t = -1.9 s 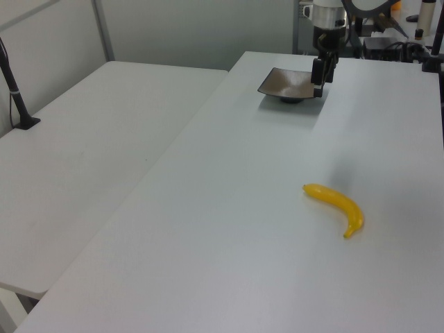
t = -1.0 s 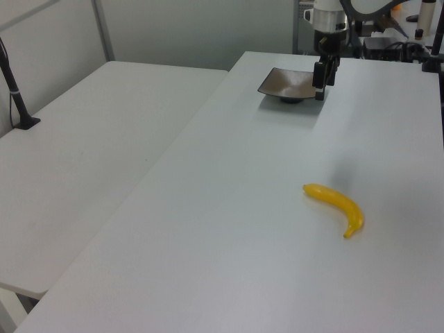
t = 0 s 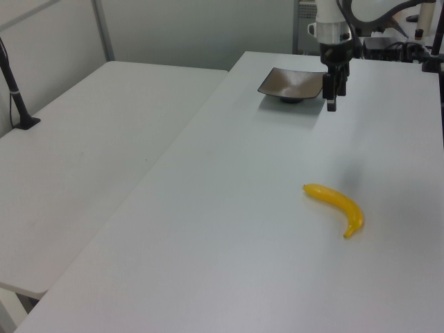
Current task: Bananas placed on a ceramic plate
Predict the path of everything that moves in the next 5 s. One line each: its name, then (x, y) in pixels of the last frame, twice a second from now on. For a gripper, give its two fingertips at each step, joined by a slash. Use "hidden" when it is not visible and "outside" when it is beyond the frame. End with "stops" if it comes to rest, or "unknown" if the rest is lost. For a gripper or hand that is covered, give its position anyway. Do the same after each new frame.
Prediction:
yellow banana: (341, 204) (341, 204) (341, 204) (341, 204) (341, 204) (341, 204) (340, 205) (329, 193) (316, 170) (309, 141) (309, 111)
gripper: (342, 97)/(332, 111) (355, 118)/(347, 133) (353, 144)/(341, 159) (344, 176)/(330, 193) (345, 190)/(332, 208) (347, 201)/(337, 217) (343, 206)/(339, 213) (330, 197)/(326, 203) (316, 174)/(312, 180) (308, 141)/(304, 146) (309, 113)/(306, 118)

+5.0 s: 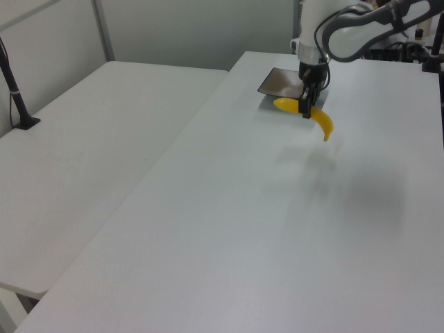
yellow banana: (309, 112) (309, 88) (294, 78) (290, 69) (291, 88) (289, 89) (303, 87) (296, 88) (303, 88) stops
gripper: (309, 115)/(306, 119) (310, 89)/(307, 94) (296, 80)/(292, 84) (292, 71)/(287, 75) (296, 66)/(283, 75) (297, 63)/(282, 72) (306, 59)/(291, 67) (329, 49)/(315, 58) (330, 47)/(320, 60) (329, 55)/(321, 69) (332, 59)/(325, 73)

